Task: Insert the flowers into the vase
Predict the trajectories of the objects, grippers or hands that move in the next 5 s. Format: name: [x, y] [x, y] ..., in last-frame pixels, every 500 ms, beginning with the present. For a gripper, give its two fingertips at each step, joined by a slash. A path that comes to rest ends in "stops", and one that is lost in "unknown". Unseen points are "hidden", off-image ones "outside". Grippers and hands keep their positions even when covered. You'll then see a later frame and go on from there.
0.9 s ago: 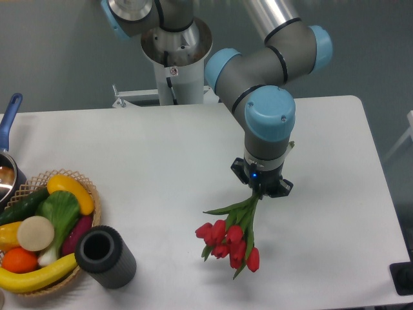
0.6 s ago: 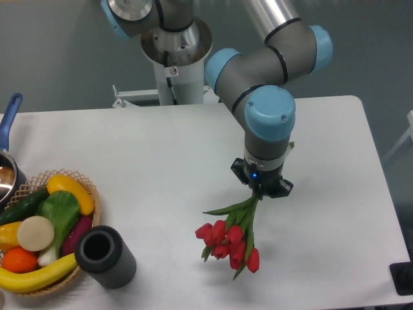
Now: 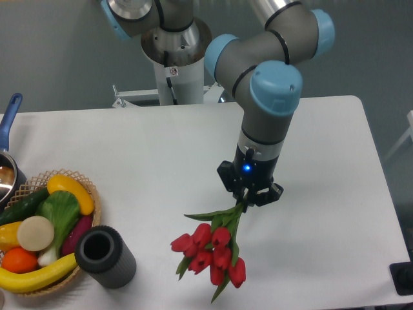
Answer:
red tulip bouquet: [216, 242] [176, 247] [111, 235] [54, 226] [27, 236] [14, 236] [21, 249] [30, 253] [40, 255] [49, 257] [63, 255]
gripper: [244, 206]/[244, 206] [206, 219]/[206, 219] [141, 215]/[141, 215] [97, 225]/[97, 225] [61, 240]/[61, 240] [47, 240]/[46, 240] [55, 251]/[55, 250] [67, 252]/[66, 250] [80, 254]/[77, 249] [90, 257]/[83, 246] [99, 256]/[89, 241]

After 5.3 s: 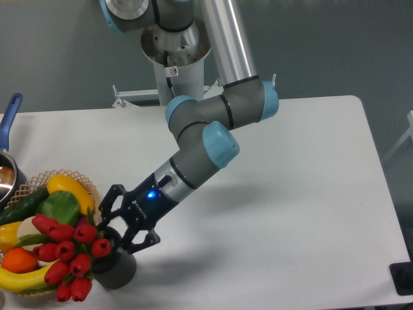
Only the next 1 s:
gripper: [112, 258]/[94, 230] [151, 246]/[121, 212] [238, 230]/[199, 204]

